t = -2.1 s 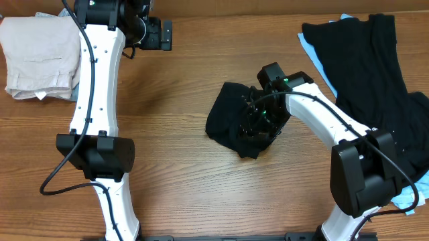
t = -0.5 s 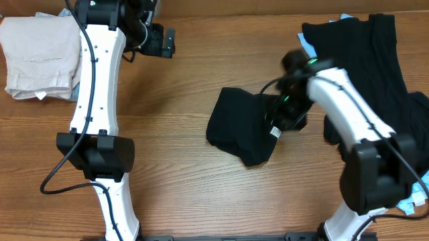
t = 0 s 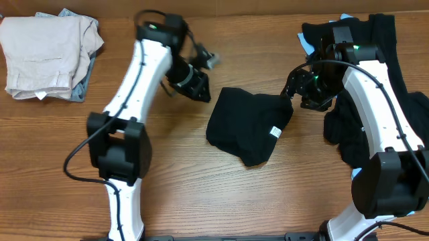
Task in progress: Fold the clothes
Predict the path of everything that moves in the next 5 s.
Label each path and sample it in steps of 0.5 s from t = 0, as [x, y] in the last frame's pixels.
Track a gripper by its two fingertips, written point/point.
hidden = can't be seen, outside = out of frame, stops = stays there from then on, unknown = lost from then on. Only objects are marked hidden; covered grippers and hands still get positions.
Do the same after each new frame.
small black garment with white tag: [248, 125] [248, 125] [243, 123] [211, 109] [179, 95] [169, 91] [165, 90] [160, 89] [154, 80] [135, 66] [64, 32]
robot's left gripper: [210, 100]/[211, 100] [228, 126]/[228, 126] [216, 125]/[216, 125] [136, 94]/[164, 102] [165, 64]/[193, 77] [173, 82]/[200, 95] [170, 87]/[194, 99] [170, 93]/[189, 103] [171, 90]/[171, 91] [136, 52]/[136, 52] [58, 16]/[58, 17]

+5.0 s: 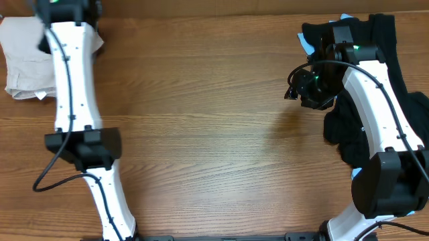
small black garment with white tag: [64, 32] hidden [8, 37] [36, 36] stops
robot's left gripper: [58, 16]/[58, 17] outside [13, 34]/[14, 34] [45, 32]/[79, 32] [69, 26]/[103, 27] outside stops
robot's right gripper: [286, 99]/[301, 104] [286, 101]/[302, 107] [286, 101]/[302, 107] [286, 100]/[301, 106] [291, 79]/[313, 85] [342, 68]/[391, 74] [354, 89]/[406, 92] [356, 56]/[408, 59] [311, 112]/[348, 108] [300, 136]/[334, 132] [304, 137]/[338, 135]

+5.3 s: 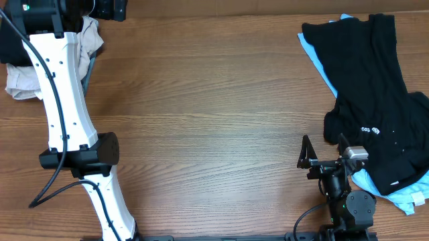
robot's left gripper: outside outside/[125, 0] outside [75, 6]/[134, 27] [87, 21]/[141, 38] [72, 32]/[130, 48] [69, 85]/[126, 96] [126, 104]/[165, 117] [121, 131]/[159, 140] [123, 136]/[160, 145] [118, 138]/[155, 144]

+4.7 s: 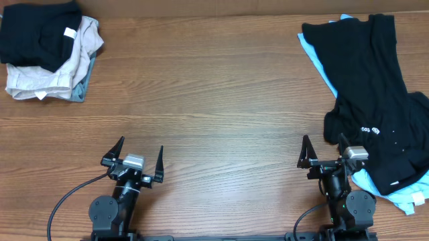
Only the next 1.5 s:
robot's left gripper: [124, 138]/[160, 146] [111, 139]/[149, 143] stops

